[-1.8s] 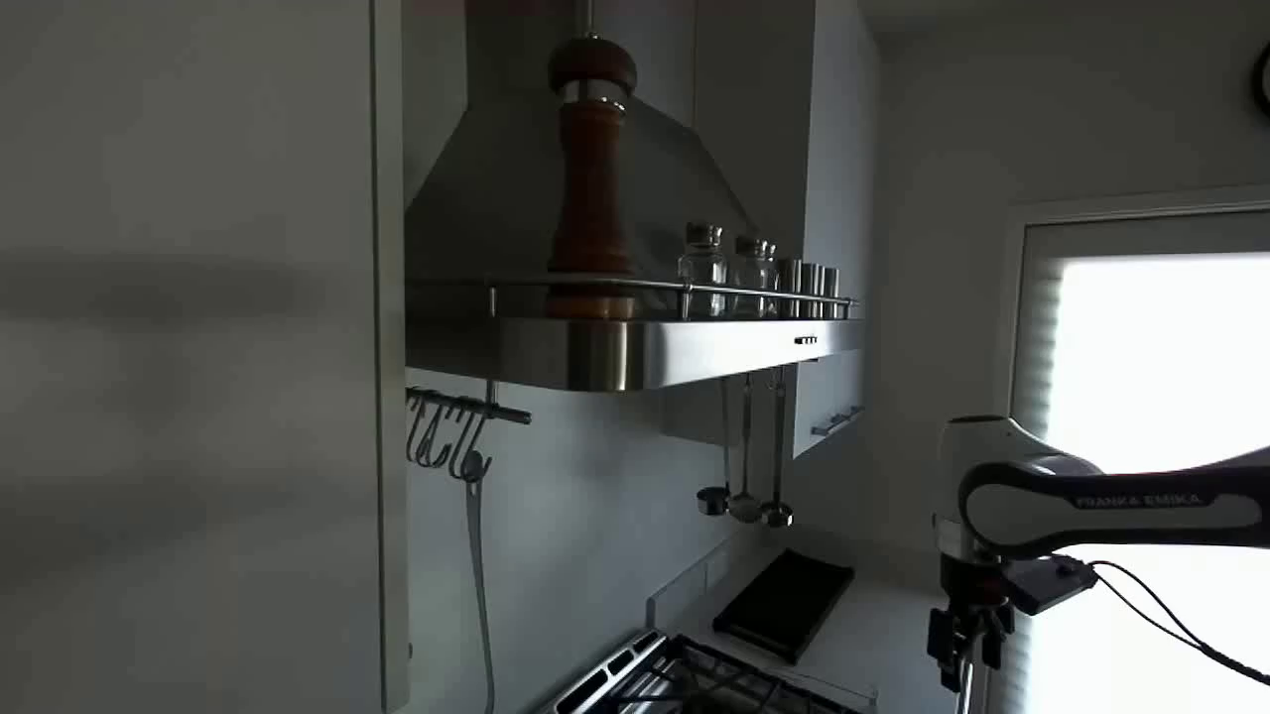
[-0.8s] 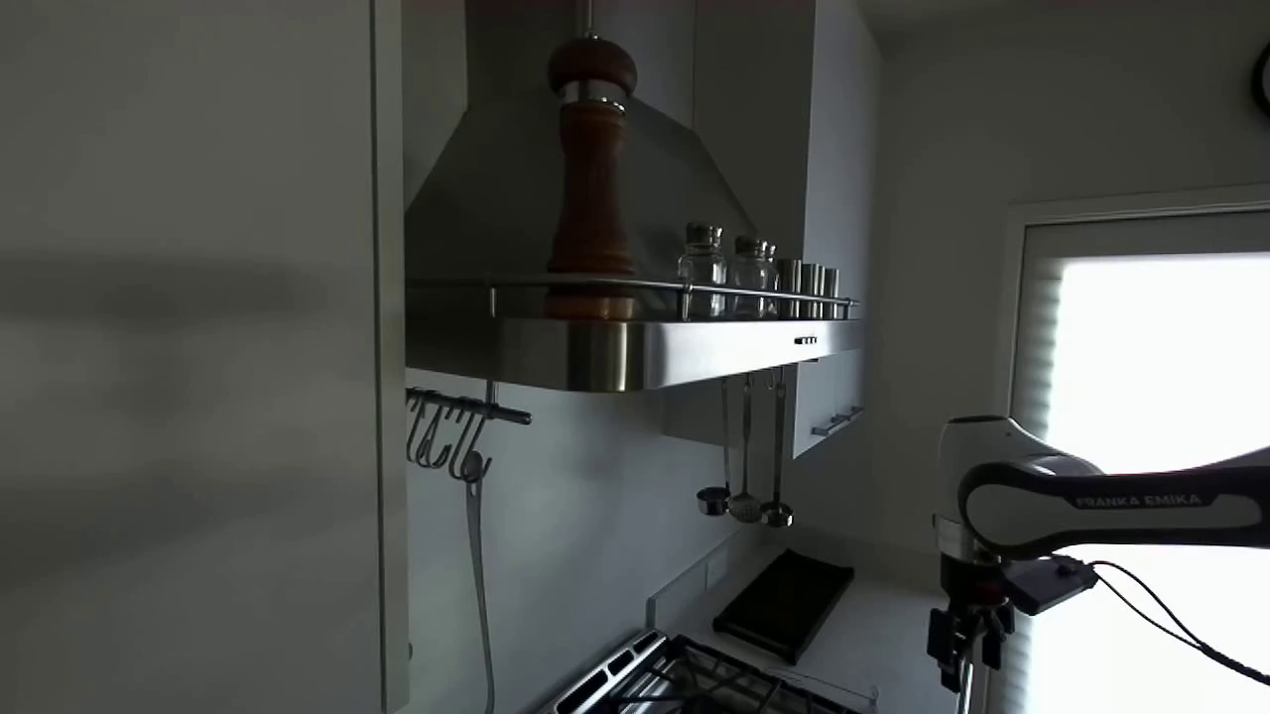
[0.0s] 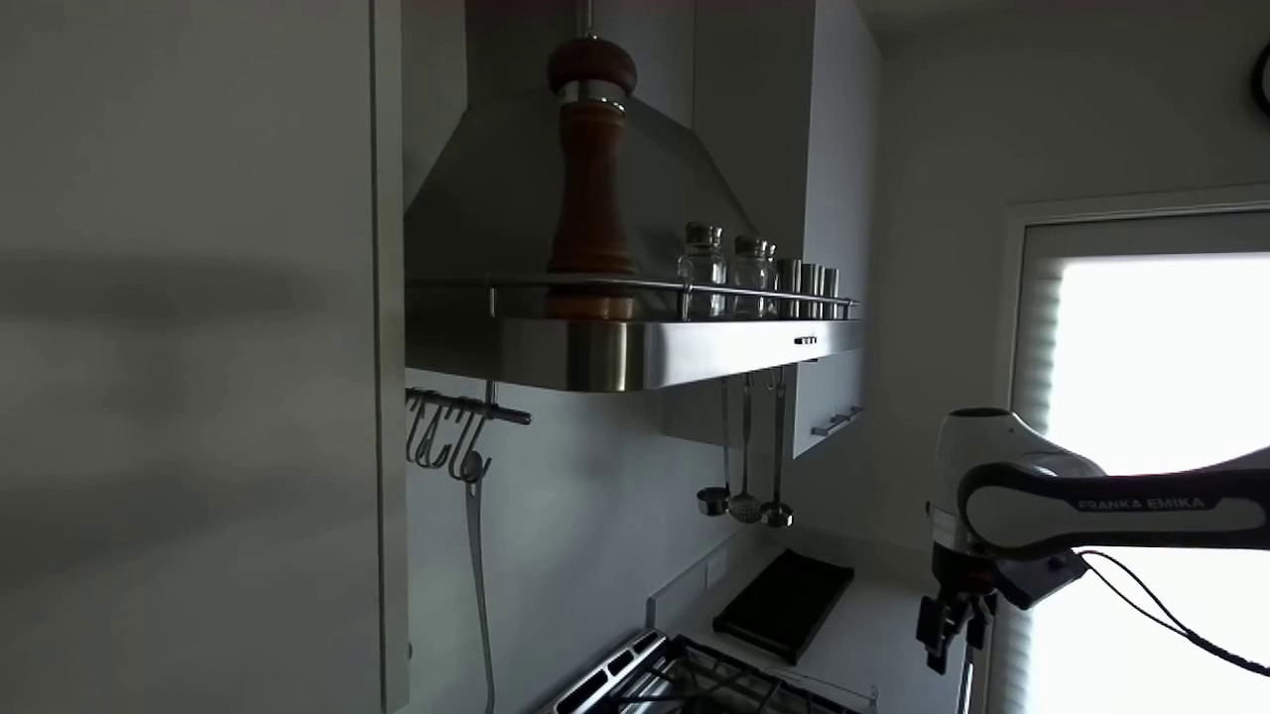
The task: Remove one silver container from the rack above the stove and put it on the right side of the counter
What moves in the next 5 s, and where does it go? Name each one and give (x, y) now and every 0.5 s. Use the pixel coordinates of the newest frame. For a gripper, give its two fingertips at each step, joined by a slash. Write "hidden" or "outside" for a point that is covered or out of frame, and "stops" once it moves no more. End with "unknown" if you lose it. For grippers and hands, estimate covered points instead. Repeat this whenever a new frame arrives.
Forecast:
gripper: (974, 647)/(939, 670) (964, 632)/(930, 657) (958, 612)/(924, 636) (974, 534)/(939, 559) (976, 516)/(941, 541) (1000, 414)/(965, 445) (994, 363)/(961, 398) (976, 307)/(943, 344) (940, 254)/(907, 291) (915, 247)/(882, 283) (899, 246)/(866, 282)

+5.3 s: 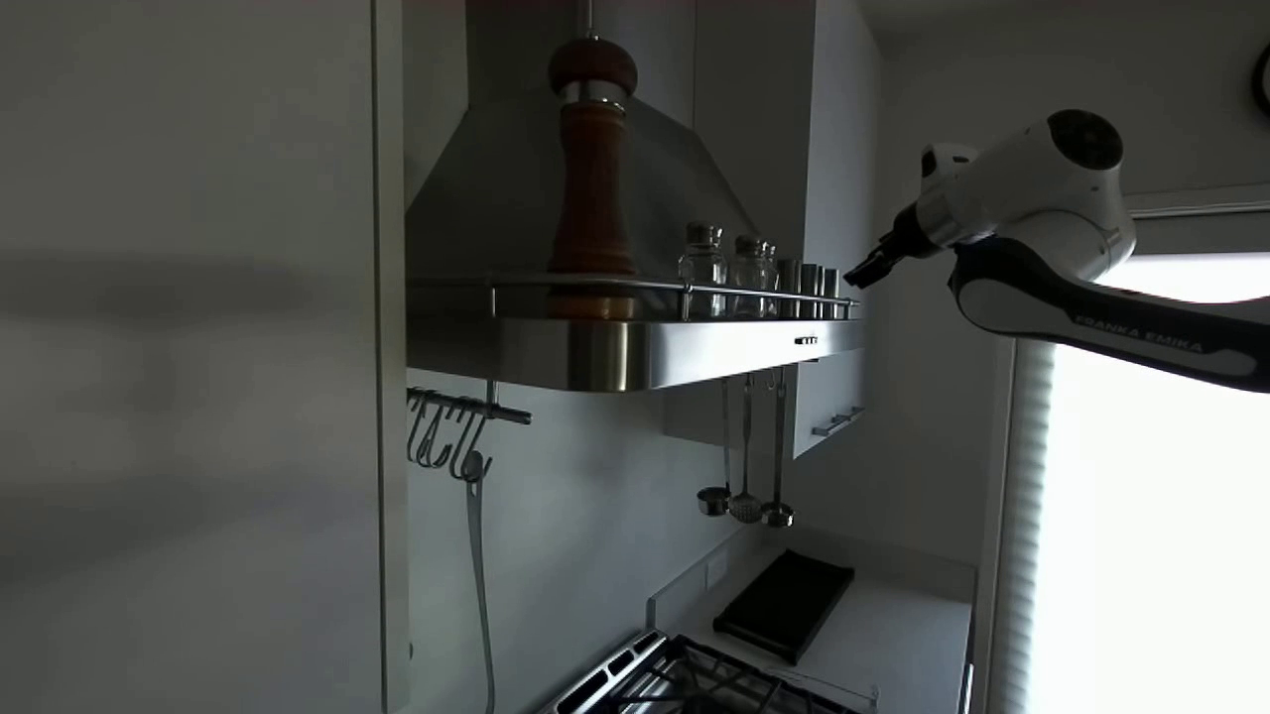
silver container: (831, 294) (831, 294) (831, 294) (830, 294) (829, 294) (828, 294) (828, 294) (829, 286) (838, 266) (878, 243) (920, 281)
gripper: (882, 243)/(850, 278) (868, 248)/(836, 281) (860, 253)/(828, 286) (850, 259)/(822, 285) (846, 263)/(819, 286) (852, 264)/(815, 289) (846, 274)/(814, 291) (832, 284)/(817, 291) (837, 254)/(821, 261) (885, 228)/(867, 236) (931, 275)/(911, 279)

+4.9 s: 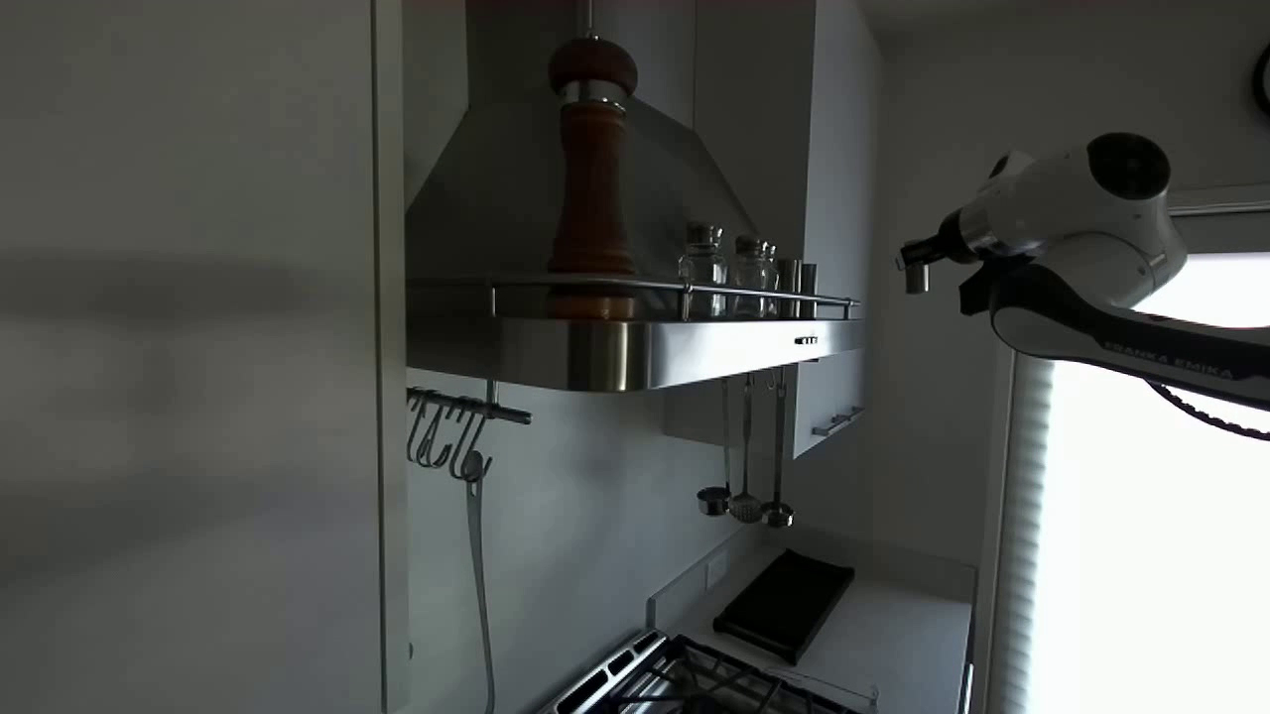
silver container: (915, 268) (935, 319) (955, 370) (971, 426) (956, 495) (943, 536) (946, 551) (949, 565) (944, 582) (931, 600) (925, 610)
gripper: (921, 258)/(902, 264) (962, 340)/(941, 341) (967, 386)/(947, 385) (975, 427)/(954, 425) (955, 493)/(936, 489) (944, 532)/(926, 527) (944, 529)/(926, 524) (947, 563)/(930, 557) (952, 580)/(935, 573) (932, 602)/(915, 595) (935, 607)/(918, 601)

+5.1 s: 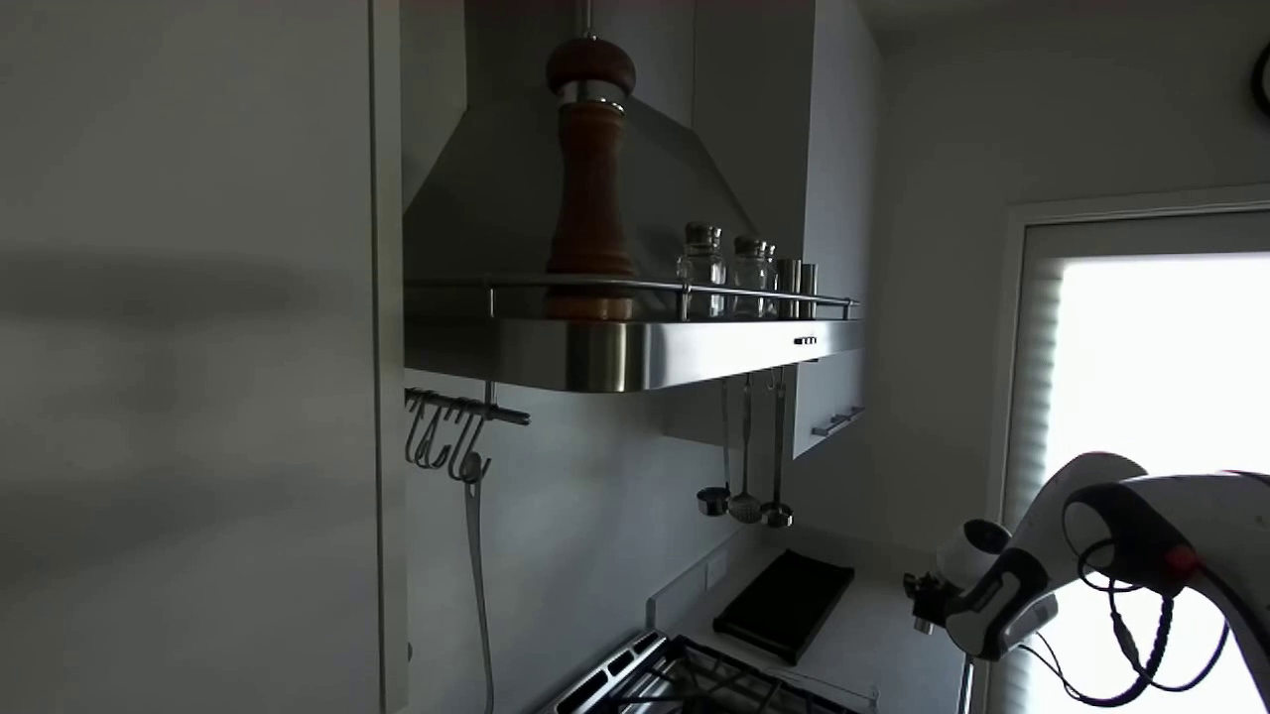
silver container: (925, 611) (906, 629) hidden hidden hidden hidden hidden hidden (901, 658) stops
gripper: (933, 611)/(917, 604) (914, 631)/(898, 624) (904, 637)/(888, 630) (905, 647)/(889, 641) (909, 651)/(893, 646) (908, 651)/(891, 645) (919, 657)/(881, 645) (932, 633)/(891, 620) (945, 603)/(903, 591) (953, 598)/(910, 582) (960, 595)/(915, 575)

